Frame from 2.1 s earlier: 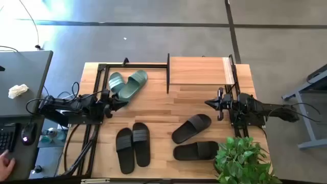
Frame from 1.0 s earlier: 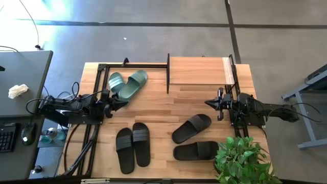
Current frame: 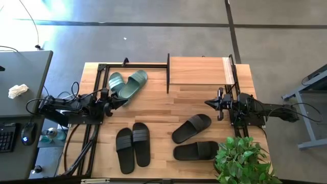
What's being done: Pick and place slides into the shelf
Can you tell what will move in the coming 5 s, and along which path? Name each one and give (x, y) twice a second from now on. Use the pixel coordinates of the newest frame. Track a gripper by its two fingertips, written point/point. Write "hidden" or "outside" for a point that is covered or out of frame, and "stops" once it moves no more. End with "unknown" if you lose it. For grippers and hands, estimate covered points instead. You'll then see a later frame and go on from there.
robot's left gripper: (128, 101)/(128, 101) (112, 91)/(112, 91) (119, 90)/(119, 90) (164, 117)/(164, 117) (175, 128)/(175, 128) (186, 126)/(186, 127) (191, 122)/(188, 126) (194, 122)/(191, 126) (196, 120)/(194, 124) (195, 121)/(195, 121) (196, 121)/(196, 121)

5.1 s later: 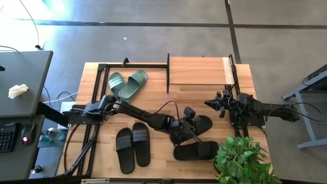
black slide sandal: (191, 129) (179, 123) (187, 96) (189, 71) (187, 66) (186, 69) (185, 70) stops
robot's left gripper: (196, 121)/(196, 121) (185, 113)/(185, 113) (185, 88)/(185, 88) (185, 53)/(185, 53) (184, 57)/(184, 57) (181, 59)/(181, 59) (181, 61)/(182, 62) (181, 60)/(182, 62) (179, 58)/(182, 63) (180, 61)/(184, 67) (179, 71)/(181, 77)

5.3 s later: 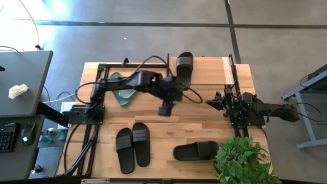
black slide sandal: (196, 151) (196, 151) (196, 151) (196, 151) (196, 151) (196, 151) (196, 151) (196, 151) (197, 151) (195, 148) (188, 141)
robot's left gripper: (178, 98)/(176, 105) (177, 131)/(172, 137) (185, 136)/(182, 140) (194, 146)/(192, 148) (197, 143)/(195, 145) (200, 141)/(198, 144) (195, 142)/(193, 145) (201, 141)/(196, 148) (204, 143)/(201, 148) (202, 142)/(202, 143) (195, 133)/(195, 133)

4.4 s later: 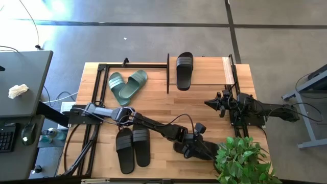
black slide sandal: (196, 150) (190, 143) (178, 133) (183, 103) (198, 63) (202, 72) (201, 72) (202, 70) stops
robot's left gripper: (203, 143)/(203, 143) (196, 135)/(196, 135) (185, 123)/(185, 123) (182, 93)/(182, 93) (192, 55)/(192, 55) (197, 62)/(197, 62) (196, 62)/(196, 62) (199, 64)/(199, 64) (198, 61)/(198, 61) (196, 59)/(196, 59) (195, 59)/(195, 59)
robot's right gripper: (205, 103)/(205, 103) (205, 101)/(205, 101) (208, 94)/(208, 94) (210, 93)/(210, 93) (212, 92)/(212, 92) (213, 91)/(213, 91) (208, 93)/(208, 93) (206, 93)/(205, 94) (202, 92)/(201, 92) (194, 90)/(195, 89) (195, 86)/(195, 86)

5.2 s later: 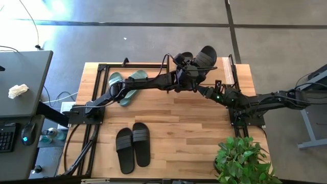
black slide sandal: (202, 67) (202, 67) (204, 67) (206, 64) (204, 62) (211, 57) (204, 64) (203, 69) stops
robot's left gripper: (195, 59)/(195, 59) (196, 59)/(196, 59) (198, 60)/(199, 61) (190, 60)/(195, 66) (182, 64)/(186, 71) (180, 80)/(182, 85) (178, 90)/(178, 93) (179, 97)/(179, 98) (181, 97)/(181, 99) (184, 100)/(184, 101) (185, 95)/(185, 96)
robot's right gripper: (195, 85)/(195, 86) (195, 85)/(195, 85) (195, 85)/(195, 85) (197, 83)/(197, 83) (199, 80)/(199, 80) (214, 75)/(214, 75) (210, 78)/(210, 79) (206, 82)/(206, 83) (205, 82)/(206, 82) (203, 79)/(204, 81) (206, 79)/(209, 81)

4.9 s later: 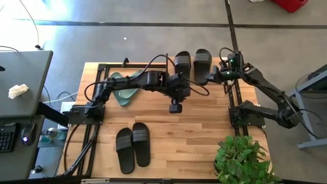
black slide sandal: (182, 70) (183, 71) (183, 71) (183, 71) (183, 71) (183, 71) (183, 71) (183, 71) (183, 72) (182, 77) (182, 77)
robot's left gripper: (186, 97)/(185, 98) (184, 90)/(184, 92) (174, 83)/(174, 84) (171, 85)/(171, 86) (166, 84)/(166, 85) (159, 79)/(159, 81) (158, 77)/(158, 78) (159, 77)/(159, 78) (161, 76)/(161, 77) (163, 74)/(163, 76) (160, 91)/(160, 92)
robot's right gripper: (205, 78)/(207, 80) (214, 74)/(218, 74) (212, 72)/(216, 68) (210, 76)/(213, 72) (194, 80)/(197, 75) (195, 71)/(197, 67) (201, 67)/(204, 63) (199, 70)/(200, 69) (197, 80)/(197, 80) (197, 85)/(197, 85) (199, 80)/(199, 80)

